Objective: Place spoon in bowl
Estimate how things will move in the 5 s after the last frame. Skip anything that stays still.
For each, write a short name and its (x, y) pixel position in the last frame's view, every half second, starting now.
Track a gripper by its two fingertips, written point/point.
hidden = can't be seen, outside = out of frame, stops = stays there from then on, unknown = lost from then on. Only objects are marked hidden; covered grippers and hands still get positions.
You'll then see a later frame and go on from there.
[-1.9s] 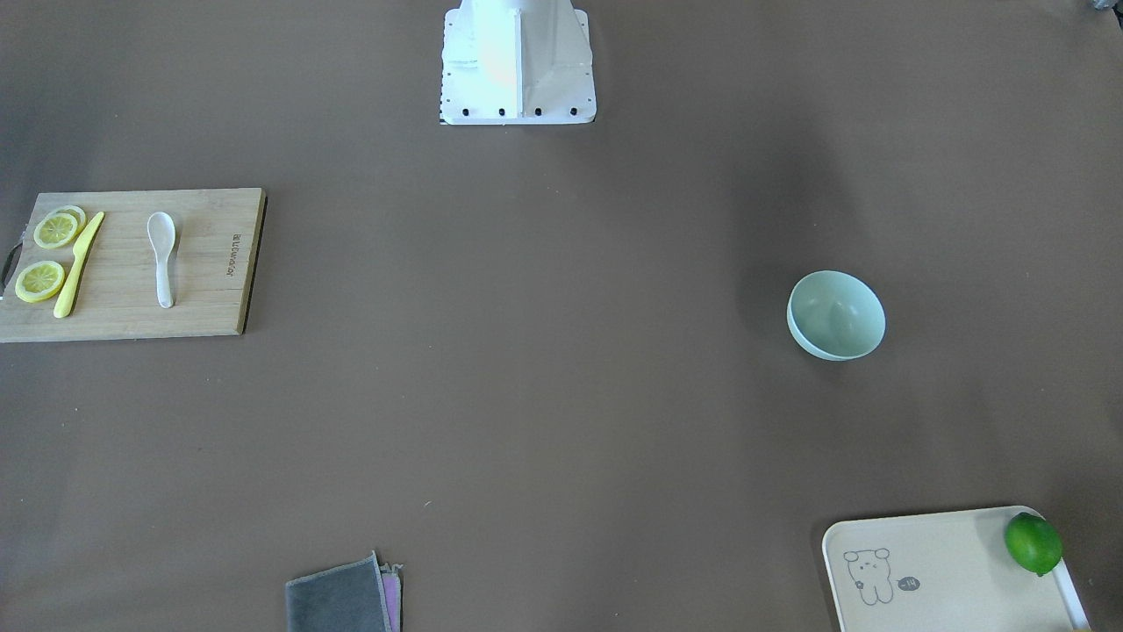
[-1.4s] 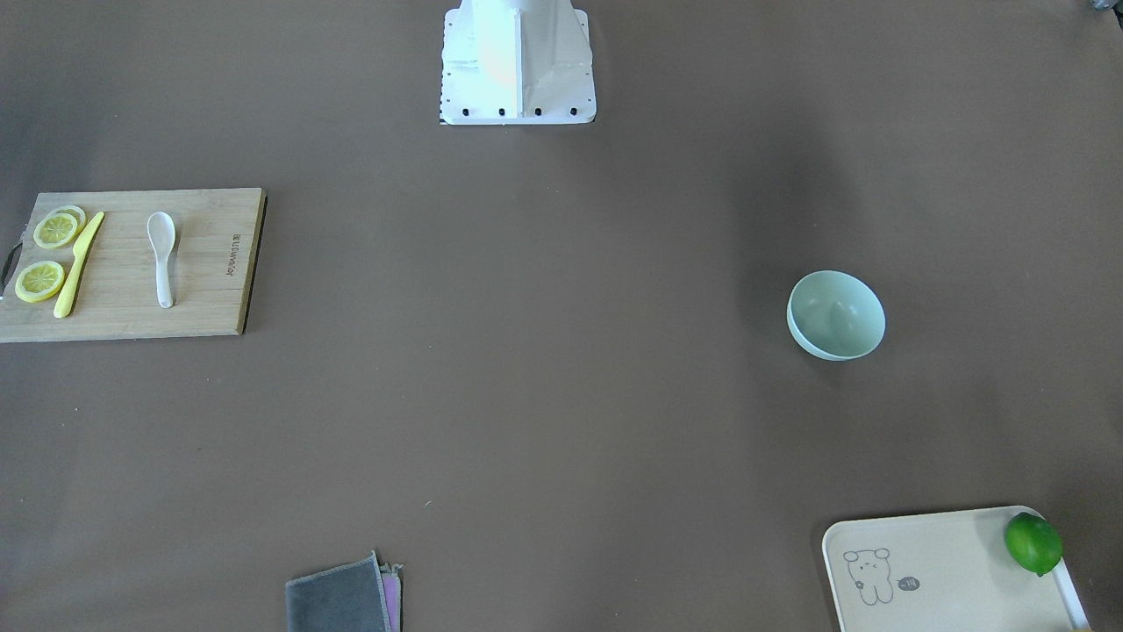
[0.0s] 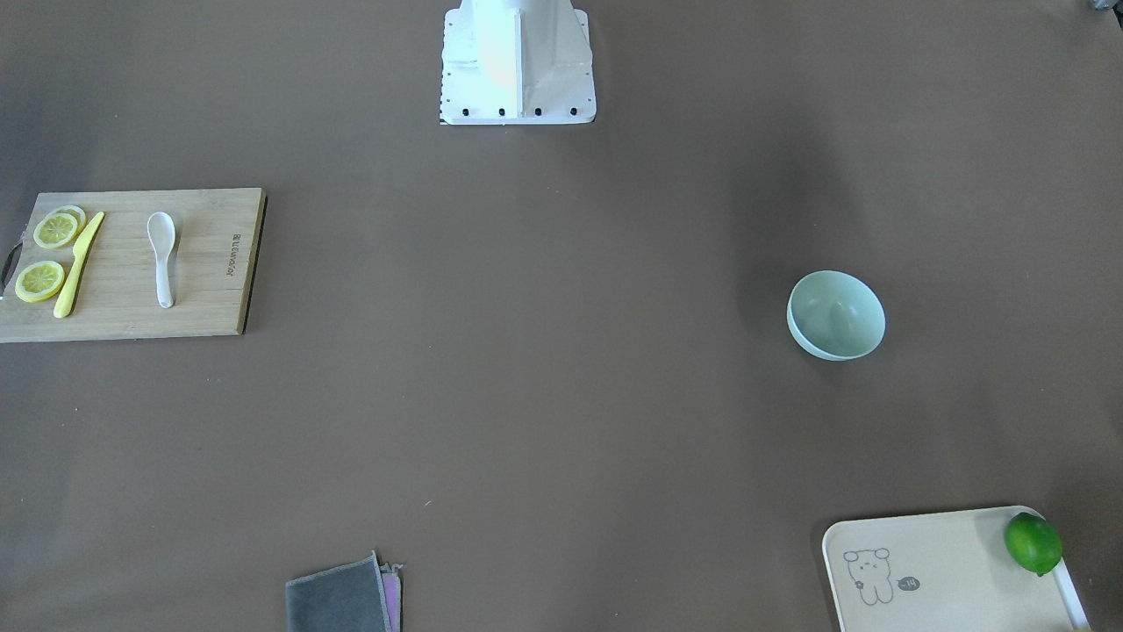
pale green bowl: (835, 316) (835, 316) (835, 316) (835, 316) (835, 316) (835, 316) (834, 313) (826, 301) (748, 285) (620, 266) (569, 262)
robot's left gripper: outside outside outside/(1089, 239) (1008, 285)/(945, 278) (941, 304)/(880, 295) (913, 321)/(858, 311) (901, 330)/(868, 323) (874, 318)/(872, 318) (816, 306)/(813, 306) (671, 269)/(668, 269) (571, 247)/(568, 248)
robot's right gripper: outside outside outside outside outside (32, 232)/outside (54, 228)/outside (53, 231)/outside (86, 232)/(20, 256) (150, 242)/(87, 258) (185, 261)/(124, 275)

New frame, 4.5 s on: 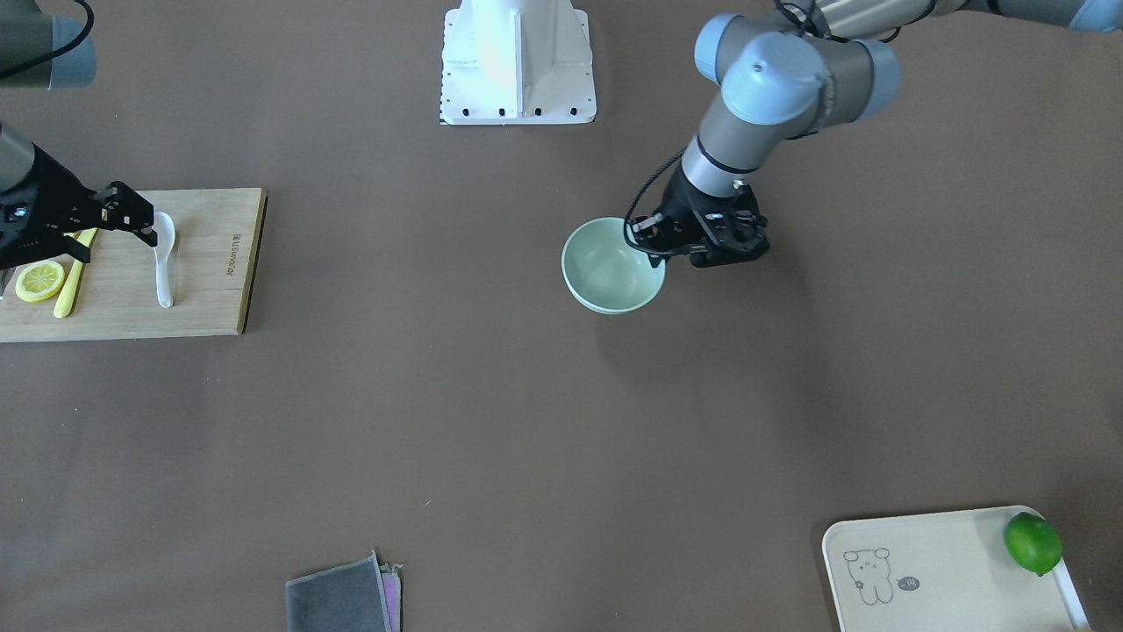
pale green bowl: (612, 265) (566, 262) (520, 259) (500, 260) stops
white spoon: (161, 253) (161, 253) (161, 253) (166, 253) (174, 254) (250, 260) (370, 269) (475, 278) (484, 280) (494, 282) (502, 284)
robot's left gripper: (663, 266)/(660, 266) (567, 248)/(565, 248) (546, 251)/(543, 252) (545, 252)/(542, 252) (566, 255)/(528, 262) (652, 265)/(591, 266) (796, 285)/(734, 284) (839, 300)/(776, 299) (840, 302)/(777, 302) (854, 303)/(791, 303) (1001, 304)/(931, 295)
robot's right gripper: (152, 243)/(90, 259) (186, 263)/(126, 277) (193, 277)/(140, 288) (182, 280)/(150, 287) (175, 280)/(163, 283) (244, 291)/(231, 294) (381, 307)/(368, 306) (480, 304)/(468, 302) (505, 306)/(476, 302) (429, 307)/(362, 302) (184, 299)/(108, 305)

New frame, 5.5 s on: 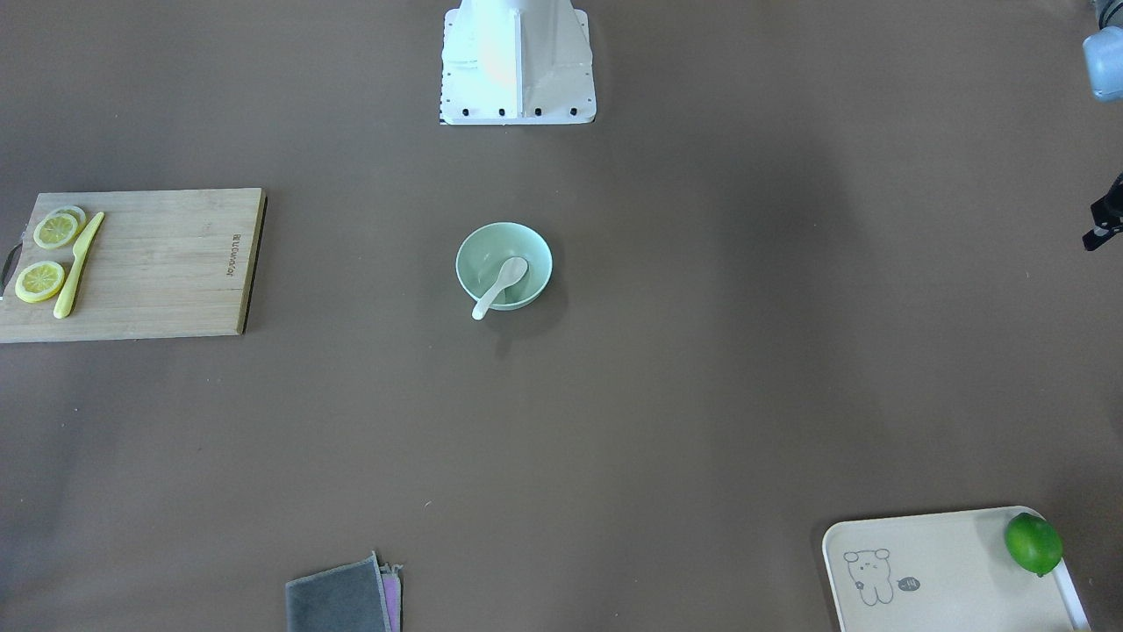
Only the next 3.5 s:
robot's left gripper: outside/(1084, 247) outside outside outside outside outside outside outside

